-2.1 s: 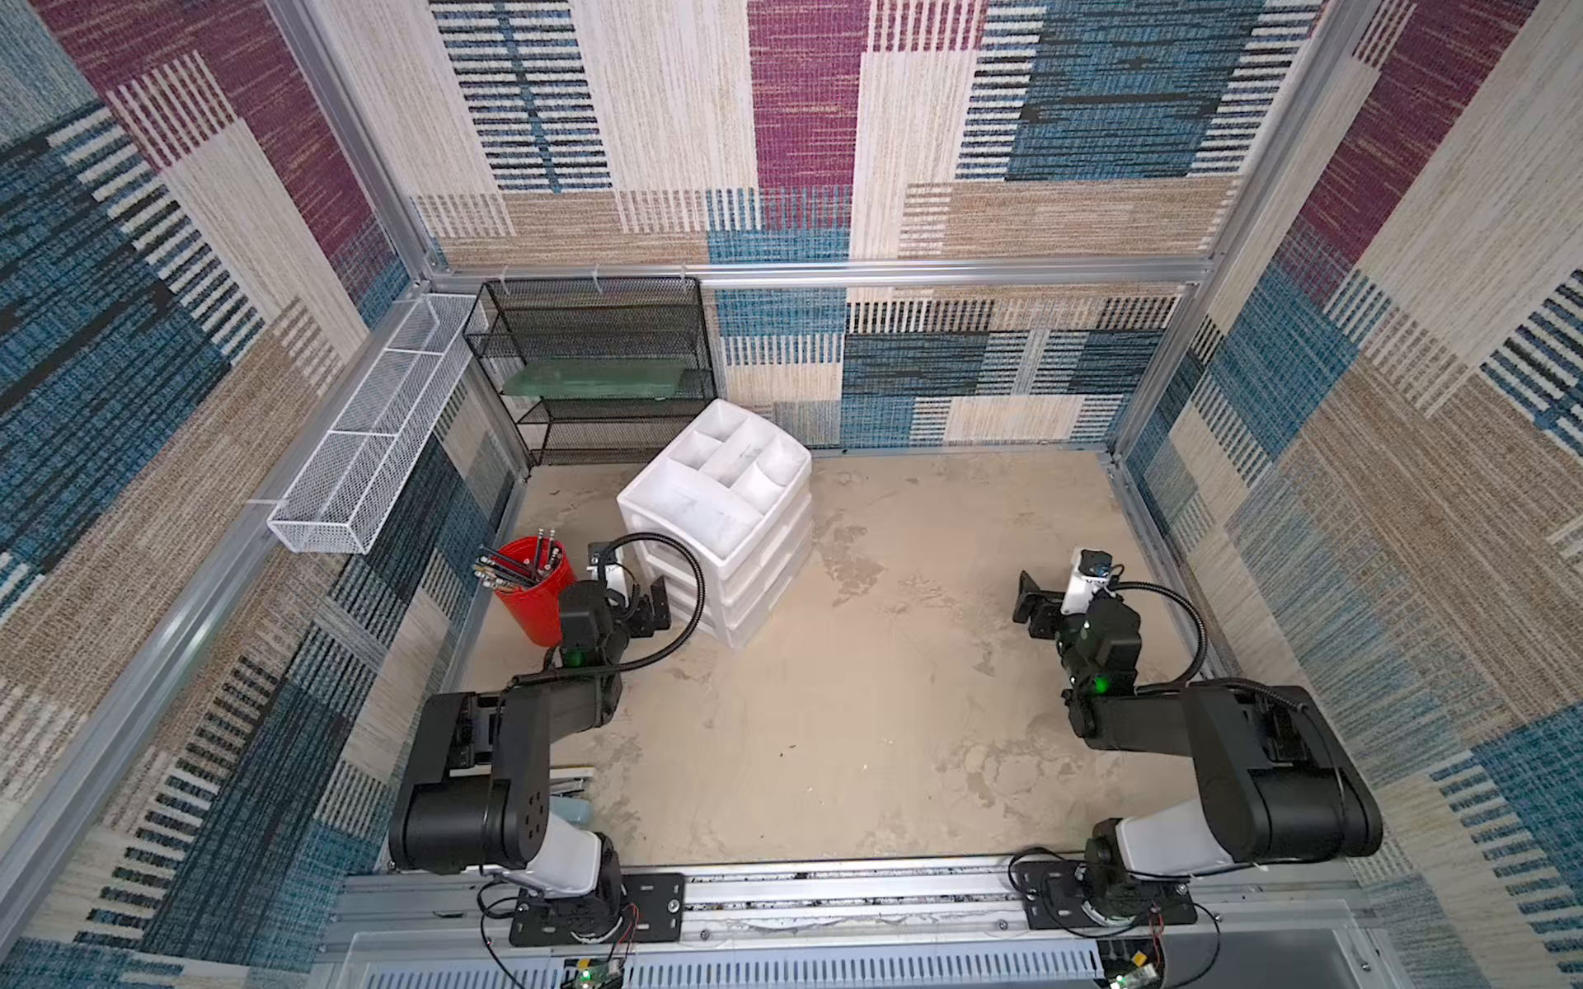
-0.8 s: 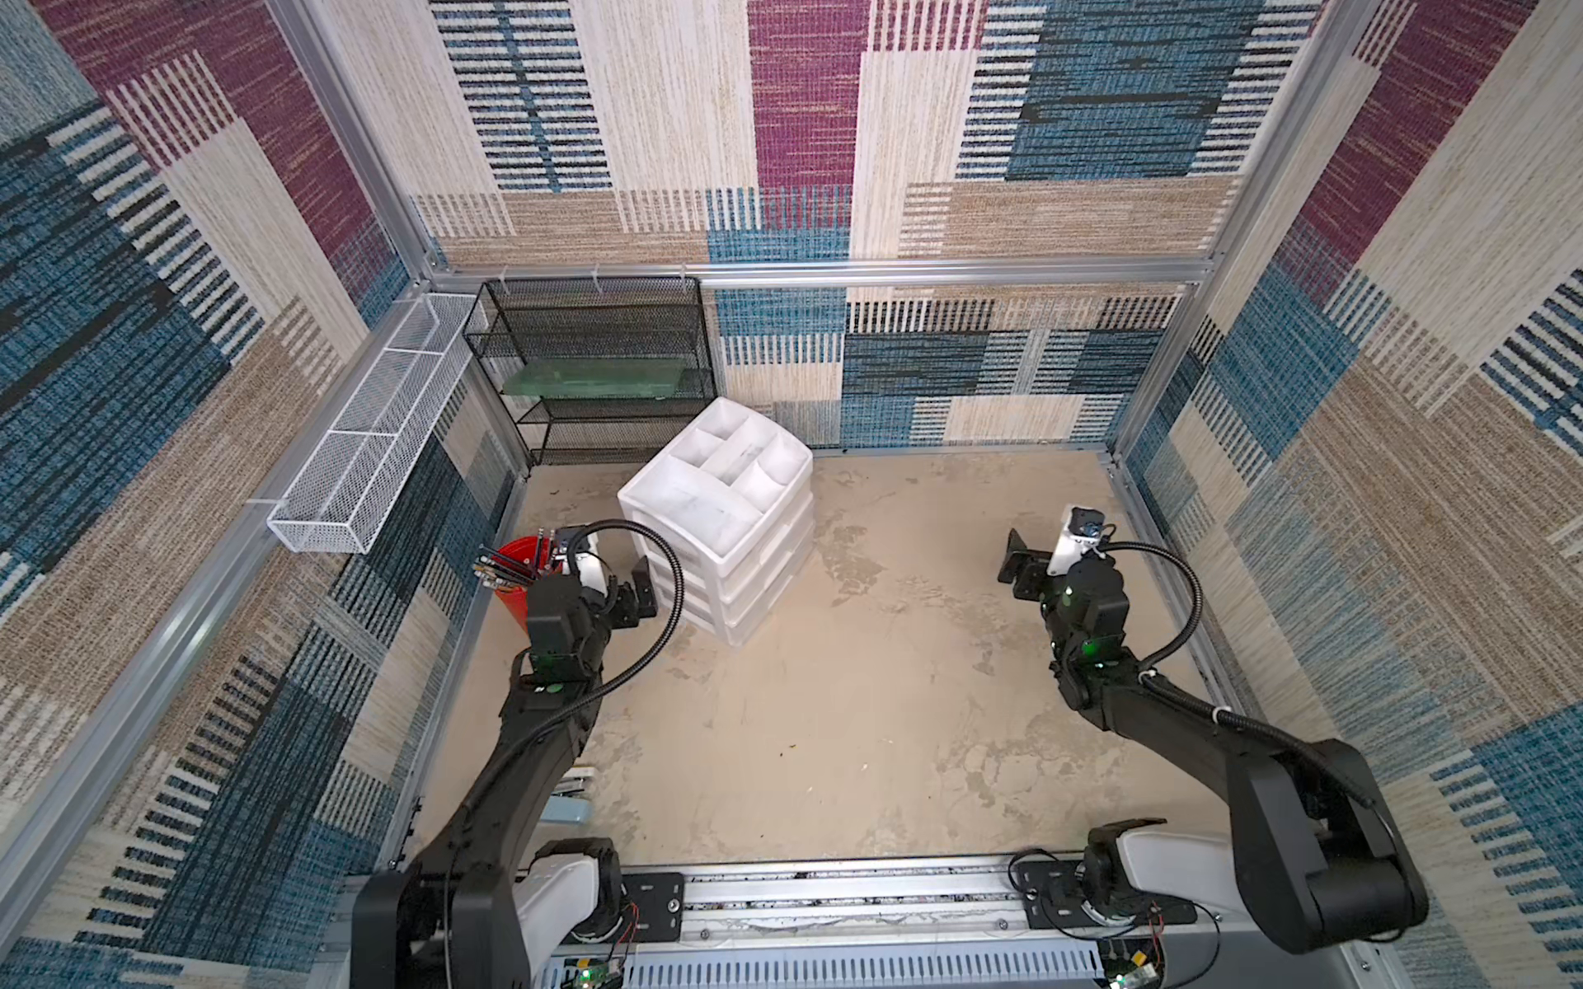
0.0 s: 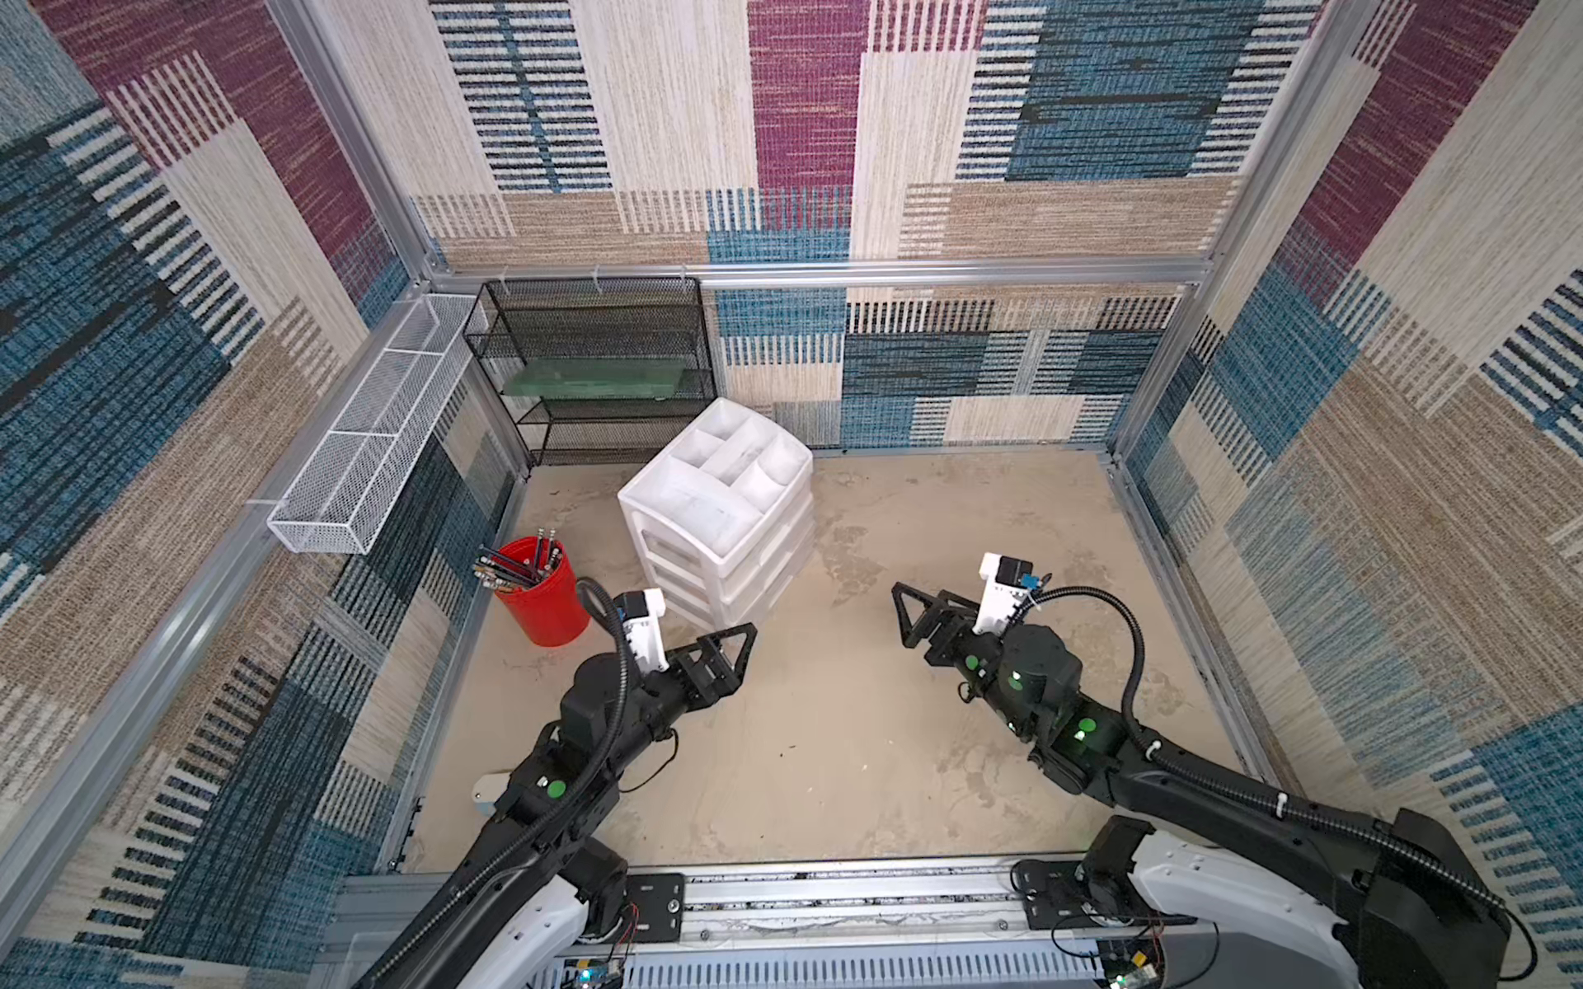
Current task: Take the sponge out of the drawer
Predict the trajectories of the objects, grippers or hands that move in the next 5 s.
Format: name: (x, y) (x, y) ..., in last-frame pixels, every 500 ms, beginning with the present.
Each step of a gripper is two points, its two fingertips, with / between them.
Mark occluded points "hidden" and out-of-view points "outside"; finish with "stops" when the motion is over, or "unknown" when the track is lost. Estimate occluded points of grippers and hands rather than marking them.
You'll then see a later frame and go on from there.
white plastic drawer organizer: (717, 519) (717, 519) (717, 519) (717, 519) (722, 518) (739, 512) (759, 512) (776, 530) (793, 548) (804, 559) (804, 559)
clear plastic drawer: (725, 509) (725, 509) (725, 509) (725, 509) (729, 508) (744, 502) (763, 502) (779, 521) (794, 540) (804, 551) (804, 551)
robot's left gripper: (711, 642)/(752, 626) (714, 565)/(773, 564) (624, 539)/(703, 534) (588, 518)/(658, 504) (617, 507)/(673, 495) (643, 491)/(689, 475) (681, 504)/(725, 491) (708, 500)/(710, 499) (716, 517)/(723, 516) (674, 499)/(741, 485) (718, 474)/(778, 463)
robot's right gripper: (895, 587)/(938, 594) (915, 525)/(963, 540) (922, 467)/(968, 485) (856, 492)/(911, 498) (859, 505)/(916, 510) (894, 512)/(952, 517) (897, 531)/(953, 537) (900, 533)/(956, 542) (910, 540)/(967, 549) (920, 574)/(975, 577) (887, 581)/(943, 575)

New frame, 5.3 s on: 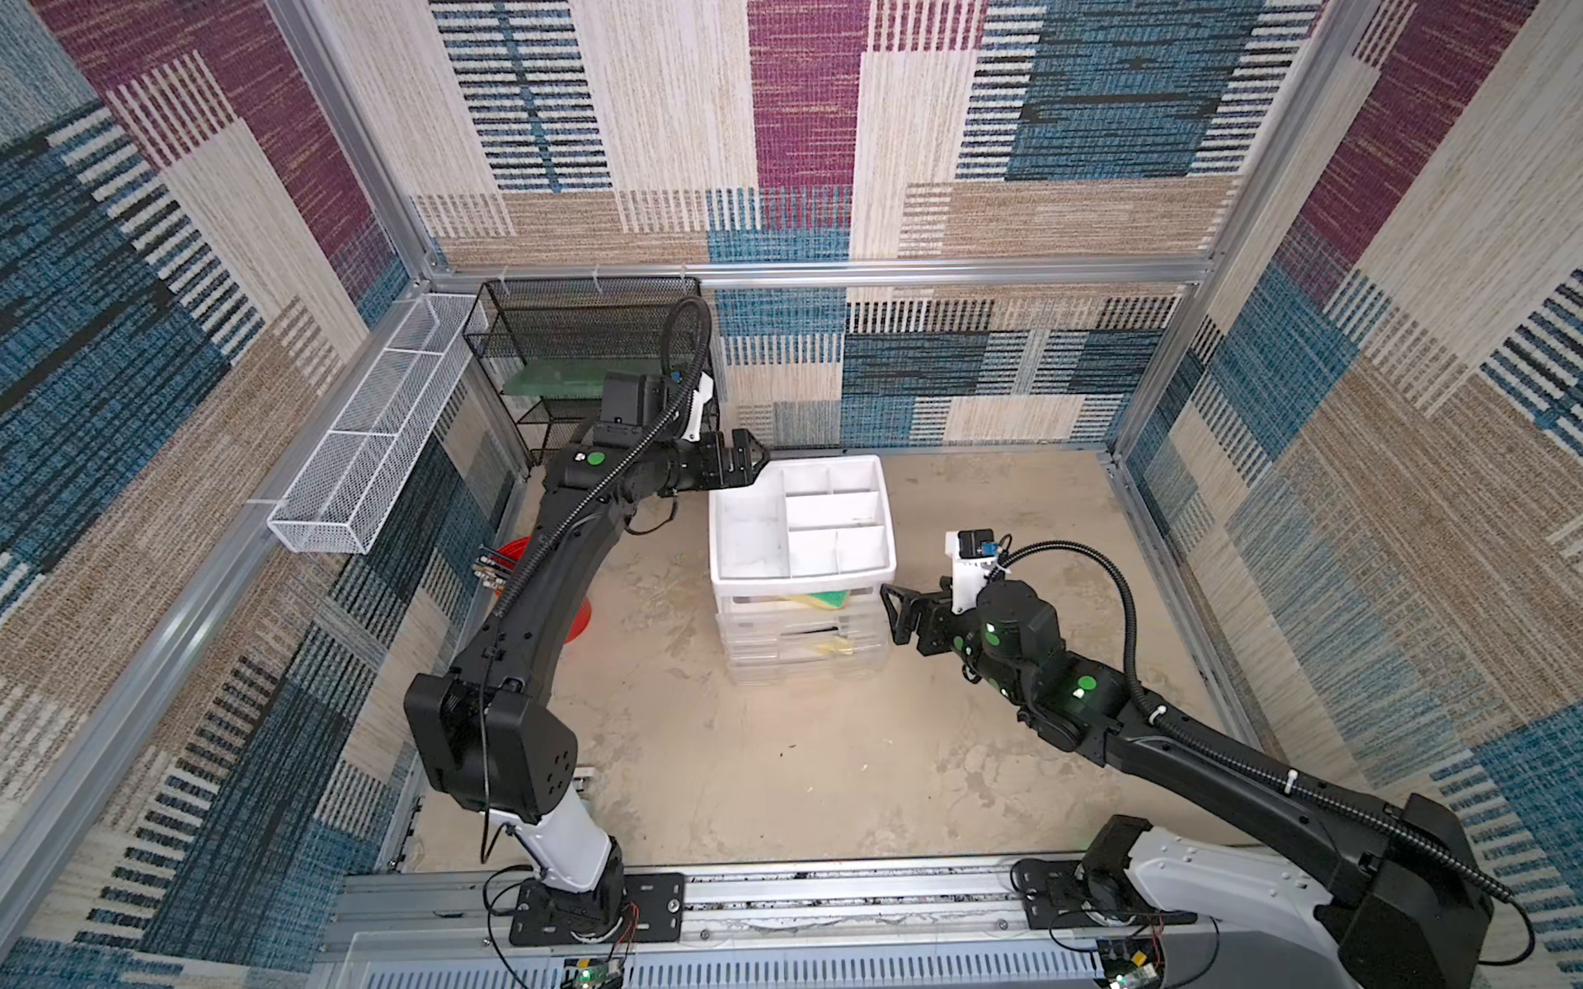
white plastic drawer organizer: (804, 559) (806, 559) (824, 532) (817, 523) (819, 519) (823, 526) (794, 538) (780, 558) stops
clear plastic drawer: (804, 551) (809, 551) (829, 524) (822, 516) (824, 511) (828, 517) (801, 526) (788, 544) stops
green sponge: (824, 588) (829, 588) (856, 551) (856, 537) (857, 533) (866, 535) (849, 530) hidden hidden hidden hidden
yellow sponge: (794, 593) (799, 593) (834, 561) (834, 551) (836, 547) (846, 550) (836, 549) hidden hidden hidden hidden
robot's left gripper: (712, 462)/(768, 456) (723, 478)/(773, 475) (739, 520)/(790, 515) (720, 483)/(779, 478) (719, 461)/(779, 463) (734, 479)/(789, 483) (704, 526)/(763, 520) (717, 561)/(776, 551) (692, 555)/(755, 545) (695, 564)/(753, 556) (697, 567)/(754, 559)
robot's right gripper: (882, 590)/(939, 582) (867, 589)/(924, 580) (869, 549)/(924, 545) (884, 522)/(941, 518) (902, 505)/(954, 509) (867, 487)/(912, 489) (829, 482)/(865, 472) (768, 463)/(803, 449) (828, 439)/(877, 428) (847, 535)/(907, 525) (847, 551)/(880, 545)

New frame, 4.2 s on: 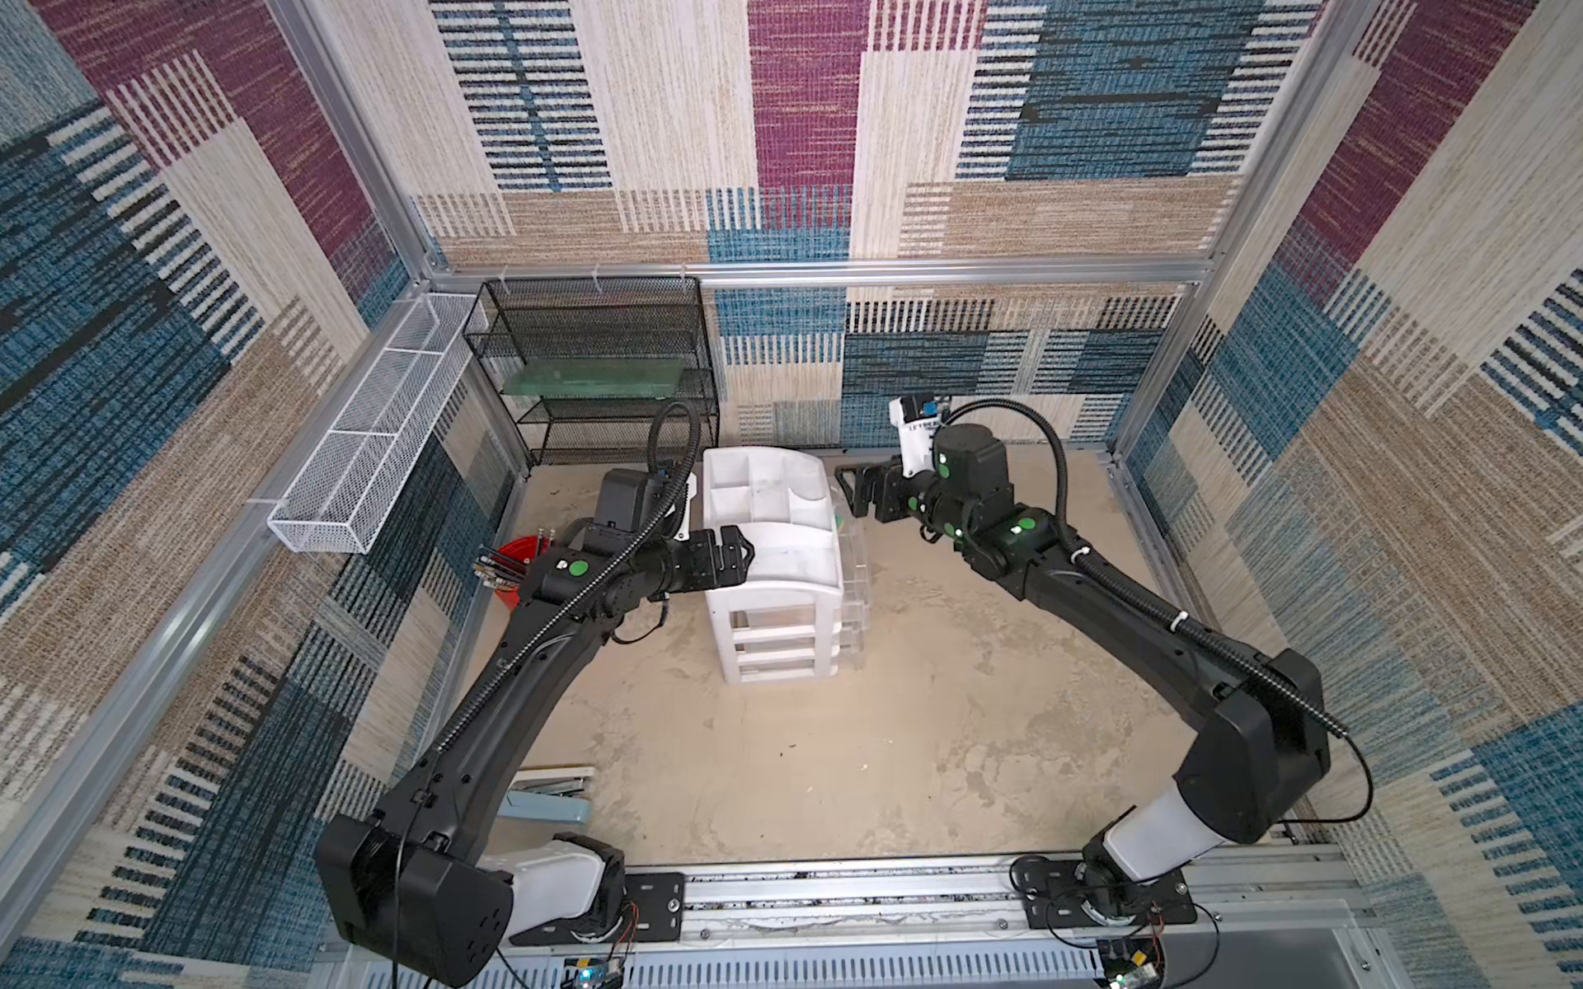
white plastic drawer organizer: (779, 561) (779, 561) (779, 561) (787, 560) (794, 559) (794, 559) (794, 559) (794, 559) (794, 559) (794, 559) (796, 527)
clear plastic drawer: (787, 546) (787, 546) (787, 546) (821, 544) (855, 541) (888, 539) (890, 539) (890, 539) (890, 539) (890, 539) (886, 512)
green sponge: hidden hidden hidden hidden (859, 530) (872, 531) (873, 532) (873, 532) (873, 528) (873, 517) (873, 490)
robot's left gripper: (690, 560)/(752, 552) (697, 567)/(754, 559) (696, 567)/(754, 559) (694, 566)/(752, 557) (688, 564)/(746, 555) (688, 564)/(745, 555) (688, 564)/(745, 555) (687, 564)/(742, 556) (689, 566)/(744, 558) (695, 560)/(749, 552) (708, 518)/(757, 511)
robot's right gripper: (837, 473)/(891, 463) (849, 540)/(902, 531) (851, 545)/(871, 542) (877, 538)/(893, 536) (905, 536)/(922, 534) (925, 533)/(946, 531) (901, 508)/(941, 506) (861, 531)/(893, 533) (866, 546)/(898, 549) (875, 529)/(884, 531) (872, 499)/(877, 500)

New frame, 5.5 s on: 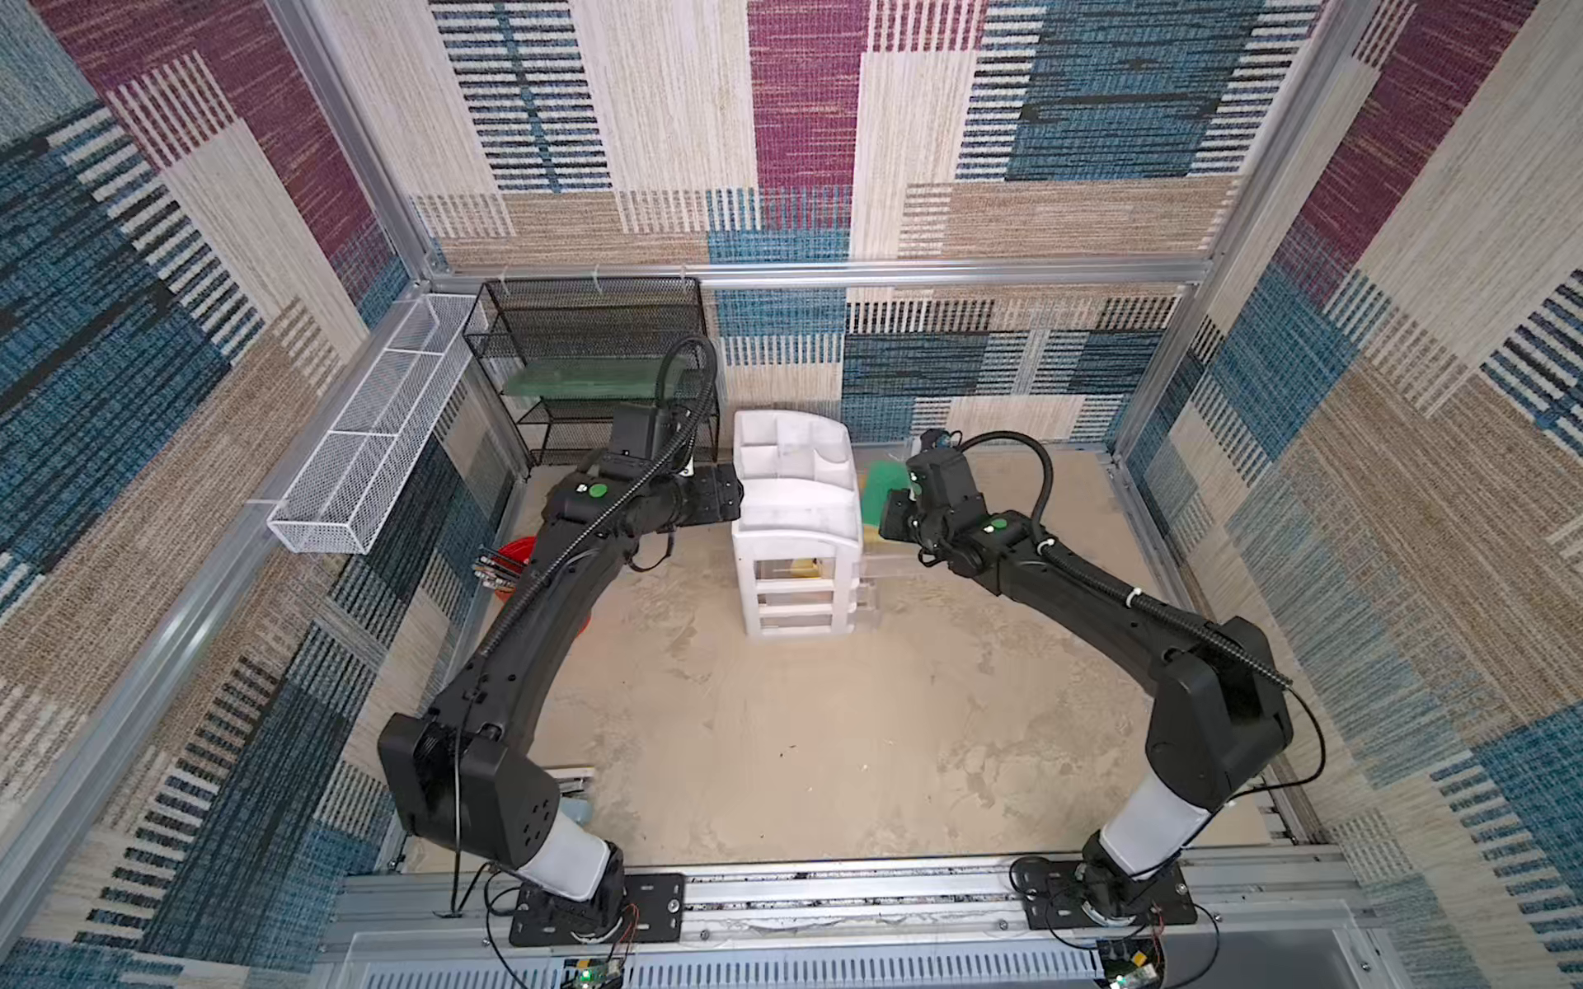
green sponge: (886, 492) (898, 481) (857, 474) (806, 475) (787, 485) (774, 501) (793, 501) (867, 545) (960, 639) (974, 657) (974, 660)
robot's left gripper: (688, 498)/(744, 491) (698, 505)/(753, 499) (746, 519)/(786, 513) (754, 517)/(792, 513) (755, 517)/(779, 514) (756, 518)/(774, 515) (758, 510)/(762, 509) (871, 546)/(875, 546) (965, 648)/(969, 650) (974, 663)/(978, 664) (951, 658)/(965, 664)
robot's right gripper: (895, 504)/(898, 504) (916, 472)/(920, 473) (861, 486)/(863, 488) (807, 491)/(809, 493) (796, 504)/(797, 506) (777, 524)/(777, 526) (802, 503)/(811, 520) (989, 453)/(1024, 475) (1001, 490)/(1053, 499) (1009, 512)/(1061, 519) (1033, 516)/(1088, 528)

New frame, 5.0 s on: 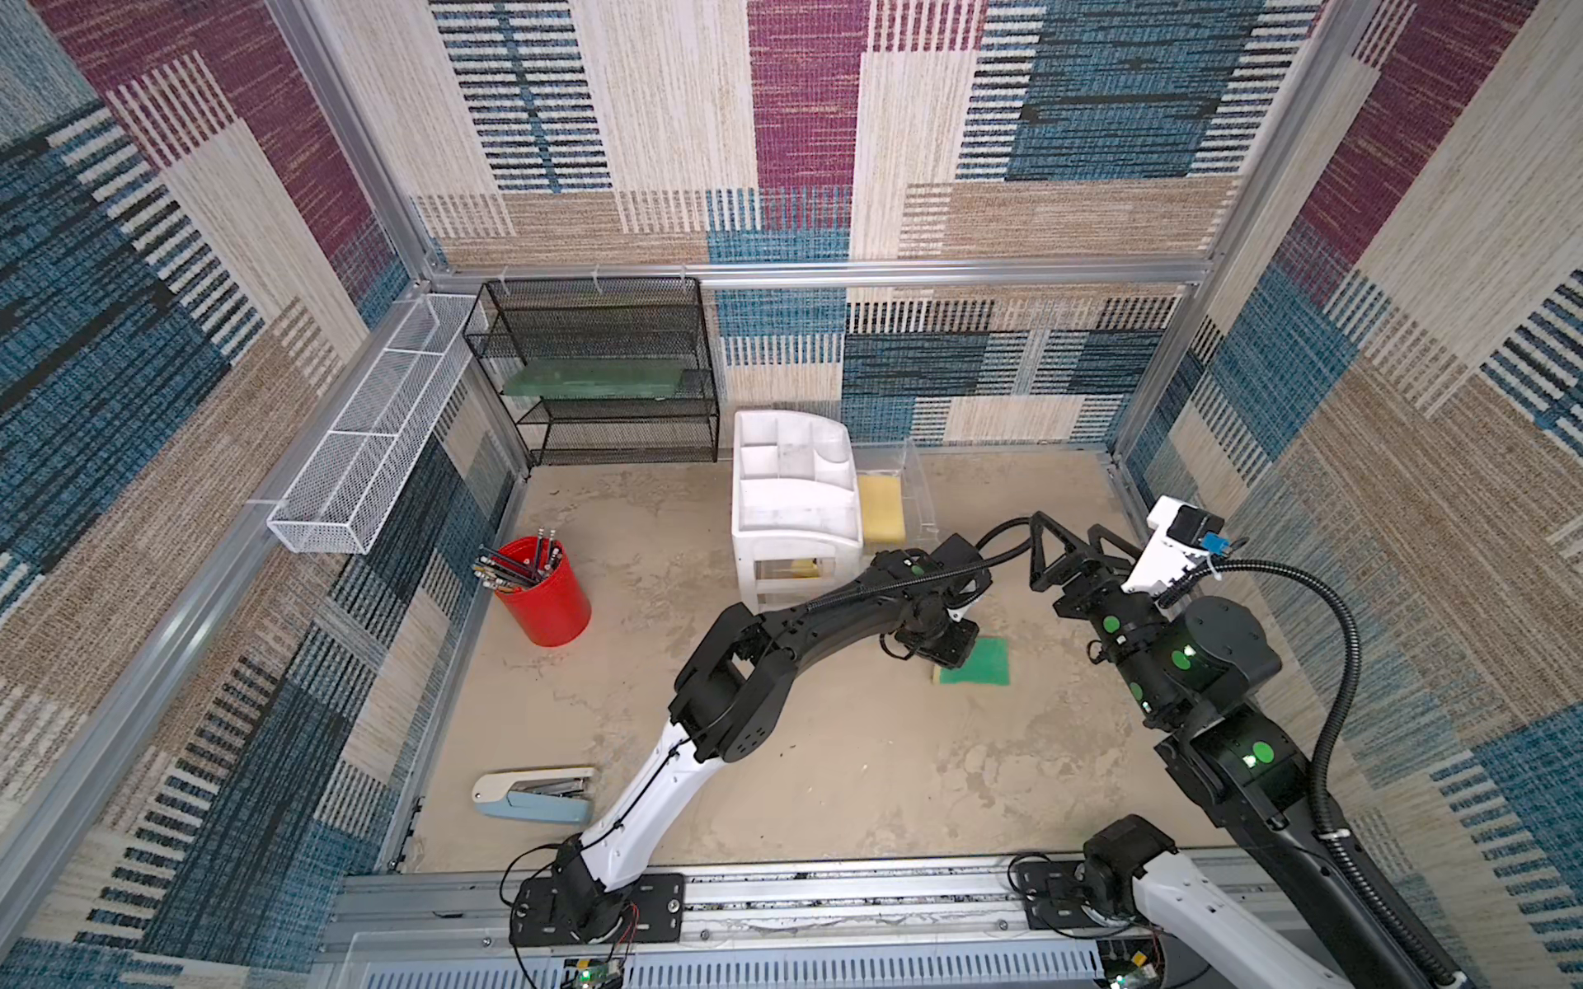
yellow sponge: (881, 507) (881, 507) (881, 507) (881, 507) (881, 507) (881, 507) (881, 507) (878, 504) (881, 493) (903, 462) (855, 539)
robot's left gripper: (951, 658)/(965, 664) (935, 653)/(966, 668) (934, 641)/(972, 659) (942, 618)/(984, 641) (854, 551)/(924, 583) (731, 568)/(800, 584) (732, 579)/(799, 592) (738, 581)/(804, 594) (738, 580)/(804, 593) (743, 579)/(808, 593) (753, 568)/(806, 584)
robot's right gripper: (1033, 516)/(1088, 528) (1036, 516)/(1091, 529) (1042, 517)/(1097, 531) (1056, 513)/(1113, 527) (1009, 489)/(1072, 501) (900, 480)/(951, 480) (867, 508)/(914, 505) (867, 509)/(905, 508) (880, 506)/(882, 506) (909, 477)/(912, 477) (867, 571)/(869, 568)

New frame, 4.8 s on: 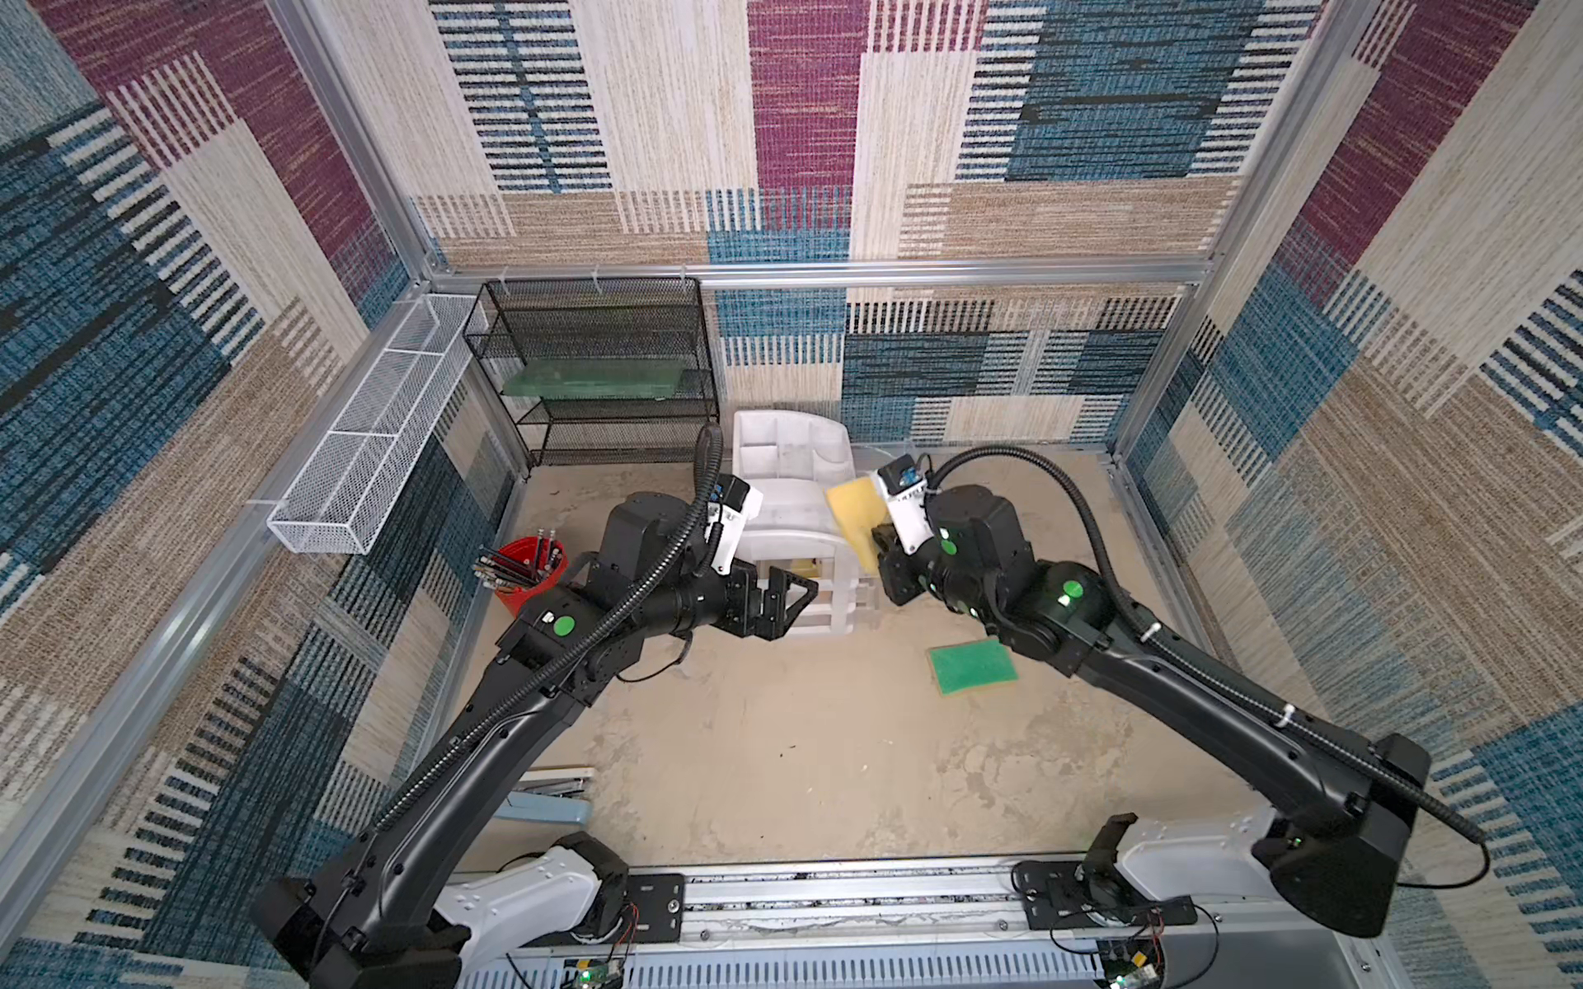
yellow sponge: (863, 522) (846, 559) (828, 596) (819, 608) (805, 611) (784, 628) (837, 662) (879, 675) (890, 681) stops
robot's left gripper: (756, 570)/(815, 588) (777, 582)/(821, 599) (769, 579)/(807, 595) (795, 592)/(804, 596) (781, 590)/(784, 591) (754, 622)/(758, 621) (821, 654)/(825, 653) (863, 669)/(867, 668) (863, 681)/(866, 680) stops
robot's right gripper: (876, 533)/(879, 531) (855, 575)/(857, 572) (835, 604)/(836, 600) (827, 619)/(828, 615) (858, 568)/(904, 524) (957, 504)/(1012, 497) (982, 511)/(1038, 507) (1003, 517)/(1063, 515) (1015, 521)/(1078, 522) stops

